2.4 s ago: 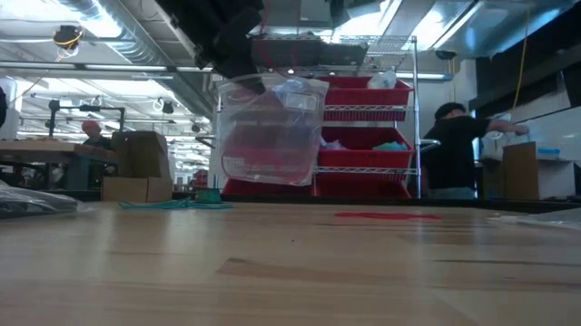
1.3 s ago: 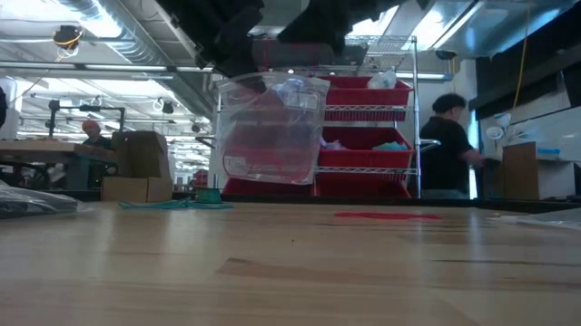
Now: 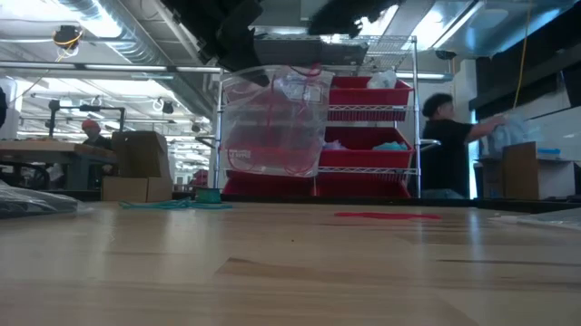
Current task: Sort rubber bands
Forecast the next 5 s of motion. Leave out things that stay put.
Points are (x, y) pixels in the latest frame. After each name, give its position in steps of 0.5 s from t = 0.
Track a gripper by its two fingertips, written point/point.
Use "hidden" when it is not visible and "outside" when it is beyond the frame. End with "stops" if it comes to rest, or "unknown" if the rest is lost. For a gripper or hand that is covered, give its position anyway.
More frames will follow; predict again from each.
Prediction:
red rubber band: (292, 114) (293, 113) (293, 111) (293, 111) (293, 109) (293, 109) (293, 120) (293, 133) (292, 147) (292, 150) (291, 151)
robot's right gripper: (306, 23)/(303, 33) (319, 62)/(312, 52) (297, 40)/(296, 31) (342, 76)/(335, 65) (299, 43)/(300, 31) (317, 34)/(314, 24) (291, 55)/(293, 45) (315, 9)/(316, 8) (413, 156)/(403, 155) (389, 225)/(383, 220) (385, 232)/(385, 231)

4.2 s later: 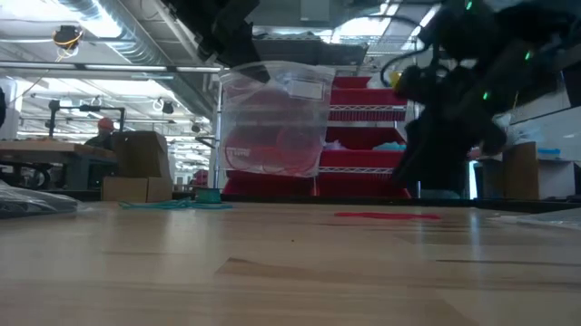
red rubber band: (388, 216) (386, 216) (382, 203) (366, 111) (326, 44) (292, 28) (289, 23) (287, 29) (286, 32) (280, 40) (277, 53)
robot's right gripper: (401, 184)/(395, 181) (387, 233)/(384, 230) (384, 224)/(384, 224) (383, 145)/(383, 145) outside outside outside outside outside outside (272, 29)/(272, 29)

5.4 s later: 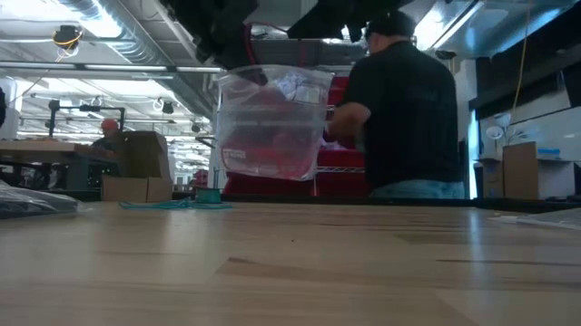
clear plastic zip bag: (272, 122) (272, 123) (274, 121) (275, 119) (275, 117) (277, 115) (280, 113) (281, 112) (280, 111) (280, 121) (274, 127)
red rubber band: (289, 153) (289, 155) (292, 155) (294, 155) (293, 153) (295, 152) (299, 150) (300, 149) (292, 149) (285, 160) (278, 166)
red rubber band: (274, 60) (270, 75) (258, 120) (250, 147) (249, 149) (251, 149) (254, 148) (254, 148) (256, 148) (255, 156) (249, 161)
robot's left gripper: (265, 83)/(265, 83) (266, 85)/(266, 85) (267, 84)/(267, 84) (268, 78)/(268, 78) (268, 76)/(268, 76) (269, 75)/(269, 75) (271, 73)/(271, 73) (272, 73)/(272, 73) (272, 73)/(272, 73) (264, 62)/(265, 61) (305, 40)/(309, 23)
robot's right gripper: (289, 38)/(289, 38) (288, 40)/(289, 41) (305, 26)/(307, 36) (377, 71)/(372, 78) (371, 95)/(368, 104) (359, 103)/(356, 112) (357, 99)/(352, 108) (345, 80)/(342, 90) (337, 73)/(336, 75) (332, 80)/(332, 80) (330, 83)/(330, 83)

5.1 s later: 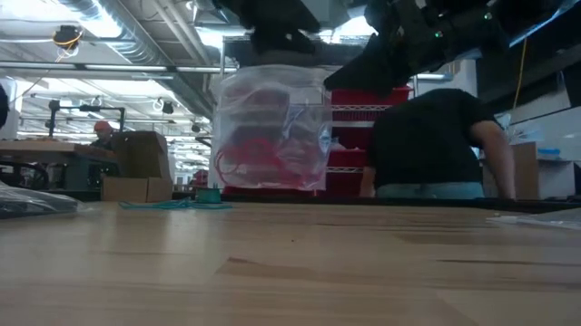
clear plastic zip bag: (272, 128) (264, 124) (264, 123) (260, 126) (255, 129) (251, 132) (251, 135) (251, 137) (248, 135) (243, 132) (239, 129)
red rubber band: (276, 167) (269, 162) (269, 161) (264, 164) (258, 168) (253, 171) (257, 172) (262, 173) (256, 172) (249, 171) (241, 170)
red rubber band: (248, 161) (240, 156) (240, 155) (234, 158) (228, 161) (222, 164) (227, 166) (231, 169) (226, 168) (218, 167) (210, 166)
robot's left gripper: (314, 48)/(317, 30) (321, 84)/(323, 75) (319, 76)/(320, 71) (318, 76)/(318, 75) (303, 91)/(303, 90) (308, 85)/(308, 84) (307, 85)/(307, 85) (308, 85)/(309, 84) (297, 92)/(298, 92) (299, 83)/(299, 82) (299, 81)/(300, 81)
robot's right gripper: (327, 87)/(327, 87) (321, 84)/(321, 84) (321, 84)/(321, 84) (321, 85)/(321, 85) (322, 87)/(322, 87) (317, 85)/(318, 94) (309, 91)/(309, 92) (314, 93)/(314, 93) (320, 101)/(320, 102) (311, 82)/(312, 88) (303, 77)/(303, 80)

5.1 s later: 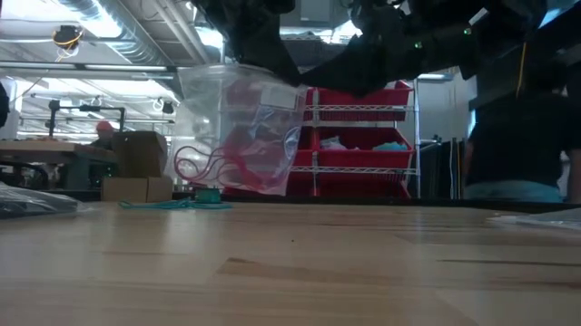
clear plastic zip bag: (238, 129) (238, 128) (238, 127) (238, 126) (238, 127) (239, 127) (215, 141) (209, 147) (226, 144) (232, 143) (235, 145)
red rubber band: (240, 170) (239, 170) (239, 169) (239, 169) (238, 169) (246, 170) (225, 185) (221, 194) (241, 192) (251, 190) (255, 191)
red rubber band: (209, 166) (208, 165) (207, 164) (206, 165) (206, 165) (214, 168) (190, 185) (182, 194) (202, 193) (211, 192) (217, 194)
robot's left gripper: (298, 83)/(299, 82) (289, 84)/(289, 84) (293, 82)/(292, 81) (298, 78)/(298, 77) (297, 79)/(297, 78) (296, 79)/(296, 78) (271, 98)/(270, 97) (264, 103)/(264, 102) (279, 92)/(279, 91) (286, 86)/(286, 86) (278, 83)/(278, 78)
robot's right gripper: (303, 83)/(302, 84) (318, 68)/(317, 68) (309, 93)/(308, 96) (312, 100)/(309, 109) (299, 80)/(297, 89) (295, 85)/(295, 85) (295, 75)/(295, 75) (302, 84)/(302, 84) (291, 110)/(292, 117) (281, 100)/(282, 103) (282, 103)/(282, 103)

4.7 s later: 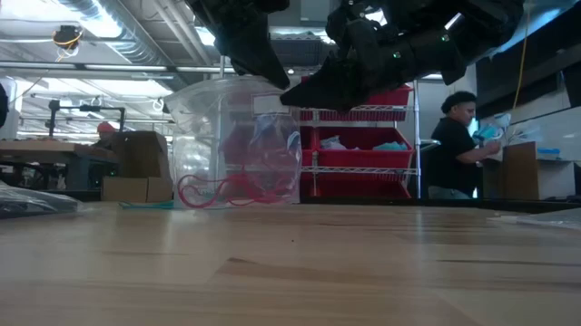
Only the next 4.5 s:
clear plastic zip bag: (234, 142) (235, 147) (236, 147) (236, 147) (249, 151) (263, 159) (248, 160) (235, 160) stops
red rubber band: (253, 189) (257, 192) (257, 192) (257, 192) (264, 184) (298, 185) (282, 194) (270, 202) stops
red rubber band: (213, 191) (219, 197) (219, 197) (219, 197) (233, 195) (250, 197) (230, 201) (215, 204) stops
robot's left gripper: (286, 87)/(286, 86) (272, 83)/(272, 75) (279, 88)/(278, 80) (283, 88)/(283, 85) (282, 87)/(282, 87) (283, 87)/(283, 87) (265, 97)/(265, 97) (235, 112)/(240, 98) (238, 117)/(243, 93) (250, 132)/(255, 110)
robot's right gripper: (282, 102)/(282, 103) (282, 104)/(282, 104) (283, 105)/(283, 105) (283, 105)/(283, 105) (284, 101)/(284, 102) (291, 99)/(292, 104) (291, 117)/(291, 117) (291, 117)/(291, 117) (290, 117)/(290, 117) (288, 110)/(288, 110)

